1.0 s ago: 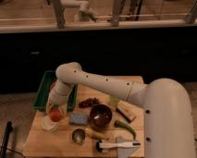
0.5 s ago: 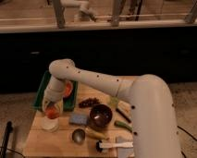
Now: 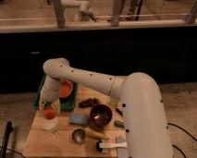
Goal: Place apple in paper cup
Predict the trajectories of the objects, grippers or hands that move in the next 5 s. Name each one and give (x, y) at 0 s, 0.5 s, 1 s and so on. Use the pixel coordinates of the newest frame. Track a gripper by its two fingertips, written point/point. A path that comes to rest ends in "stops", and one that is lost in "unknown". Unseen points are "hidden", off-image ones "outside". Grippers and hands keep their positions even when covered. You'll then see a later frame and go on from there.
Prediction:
red apple: (50, 113) (50, 113) (49, 113) (46, 113) (48, 120) (49, 122) stops
robot's right gripper: (45, 114)/(43, 114) (44, 114)/(43, 114) (48, 116)/(39, 114) (54, 118)/(31, 113) (55, 118)/(29, 112) stops

